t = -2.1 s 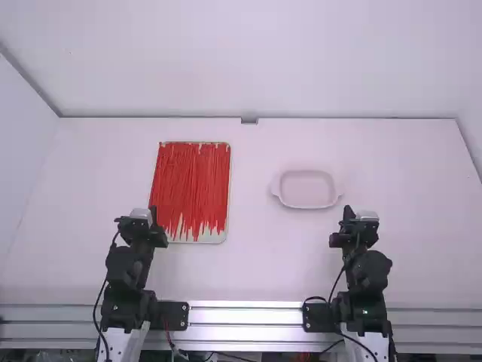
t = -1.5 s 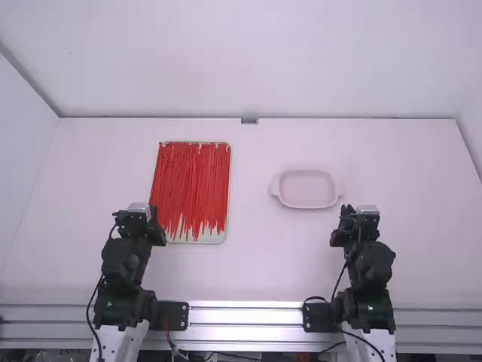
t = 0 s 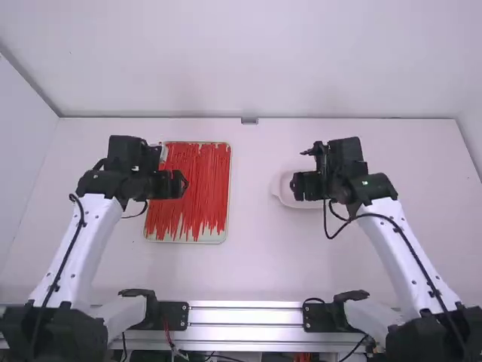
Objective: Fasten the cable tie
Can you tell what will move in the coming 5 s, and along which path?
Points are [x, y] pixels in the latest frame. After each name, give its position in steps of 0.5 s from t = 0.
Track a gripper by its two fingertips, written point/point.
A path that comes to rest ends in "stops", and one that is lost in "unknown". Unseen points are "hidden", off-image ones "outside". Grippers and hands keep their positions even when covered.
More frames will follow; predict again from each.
robot's left gripper: [161, 186]/[188, 184] [152, 160]/[184, 157] [161, 143]/[190, 140] [184, 148]/[208, 147] [192, 150]/[203, 149] [193, 153]/[202, 152] [194, 156]/[200, 155] [194, 154]/[198, 154] stops
robot's right gripper: [292, 184]/[320, 181] [279, 174]/[311, 167] [278, 180]/[309, 173] [274, 185]/[305, 177] [276, 190]/[308, 182] stops

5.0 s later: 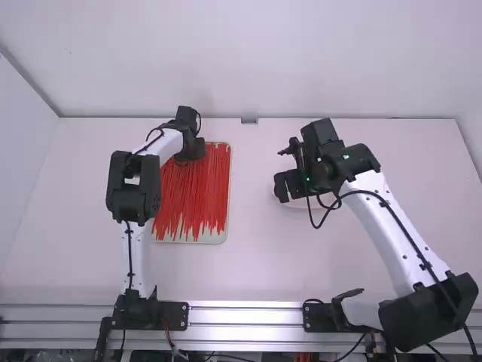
red cable tie: [189, 189] [189, 189] [189, 189] [189, 189] [190, 189] [189, 186] [182, 175] [177, 168] [185, 173] [221, 166] [234, 162]
robot's left gripper: [196, 155]/[196, 155] [195, 154]/[197, 154] [194, 153]/[198, 152] [195, 154]/[198, 154] [196, 154]/[197, 154] [194, 155]/[194, 155] [186, 125]/[187, 125] [170, 134]/[171, 133] [182, 132]/[182, 132] [220, 116]/[220, 116] [226, 108]/[227, 108]
robot's right gripper: [276, 192]/[308, 183] [276, 192]/[308, 183] [276, 192]/[308, 183] [276, 192]/[308, 183] [276, 190]/[308, 182] [276, 190]/[307, 181] [274, 186]/[305, 177] [270, 176]/[301, 167] [245, 167]/[269, 155] [221, 173]/[238, 152] [226, 158]/[231, 153]

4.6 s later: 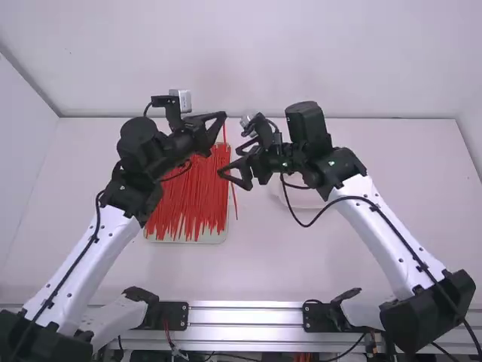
red cable tie: [229, 164] [235, 161] [243, 156] [254, 145] [252, 138] [247, 130] [241, 123] [239, 122] [240, 129] [240, 132] [239, 127]
robot's left gripper: [224, 114]/[225, 115] [226, 108]/[227, 108] [221, 108]/[238, 118] [228, 85]/[230, 112] [256, 103]/[253, 116] [256, 106]/[256, 106] [235, 83]/[235, 83] [230, 60]/[230, 60] [235, 64]/[235, 64] [237, 72]/[237, 72] [235, 68]/[235, 68]
robot's right gripper: [220, 171]/[237, 151] [228, 156]/[228, 156] [239, 151]/[239, 151] [248, 143]/[248, 143] [247, 140]/[247, 140] [247, 142]/[247, 140] [249, 157]/[250, 120] [251, 143]/[257, 100] [268, 157]/[266, 107] [249, 167]/[244, 125] [244, 167]/[241, 132]

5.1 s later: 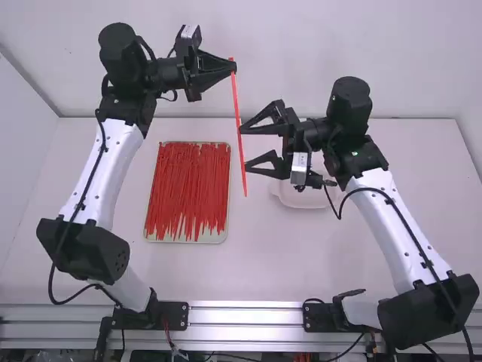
red cable tie: [239, 127] [240, 123] [237, 125] [226, 127] [222, 126] [227, 121] stops
robot's left gripper: [235, 66]/[235, 66] [234, 63]/[234, 63] [230, 68]/[230, 68] [218, 70]/[218, 70] [221, 68]/[221, 68] [221, 63]/[221, 63] [222, 66]/[222, 66] [224, 78]/[224, 78] [225, 78]/[225, 78] [235, 80]/[235, 80] [233, 72]/[233, 72]
robot's right gripper: [244, 167]/[241, 132] [244, 164]/[242, 136] [239, 162]/[238, 150] [234, 167]/[233, 155] [234, 168]/[232, 154] [236, 164]/[235, 155] [236, 159]/[236, 159] [238, 155]/[238, 155] stops

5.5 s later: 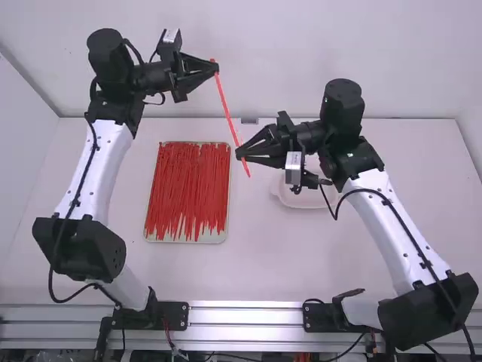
red cable tie: [229, 118] [230, 123] [231, 128] [232, 133] [232, 135] [231, 137] [234, 135] [238, 132] [241, 129] stops
robot's left gripper: [218, 67]/[218, 67] [221, 68]/[221, 68] [225, 79]/[225, 79] [226, 101]/[226, 101] [234, 109]/[234, 109] [235, 105]/[235, 105] [235, 108]/[235, 108] [244, 108]/[244, 108] stops
robot's right gripper: [238, 156]/[238, 153] [238, 155]/[238, 155] [238, 156]/[238, 156] [236, 144]/[236, 144] [235, 132]/[235, 132] [228, 150]/[228, 150] [228, 146]/[228, 146] [236, 137]/[236, 137] [238, 133]/[238, 133] stops

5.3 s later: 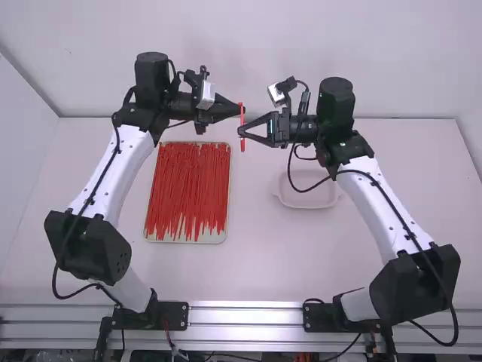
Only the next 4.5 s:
robot's left gripper: [244, 109]/[244, 109] [245, 110]/[245, 110] [247, 106]/[247, 106] [247, 107]/[247, 107] [247, 109]/[247, 109] [248, 109]/[248, 109] [250, 110]/[250, 110] [250, 113]/[250, 113] [254, 117]/[254, 117] [255, 121]/[255, 121]
robot's right gripper: [240, 130]/[240, 130] [240, 128]/[240, 128] [240, 129]/[240, 129] [241, 128]/[241, 128] [242, 128]/[242, 128] [242, 129]/[242, 129] [242, 129]/[242, 129] [246, 126]/[246, 126] [248, 122]/[248, 122] [248, 120]/[248, 120]

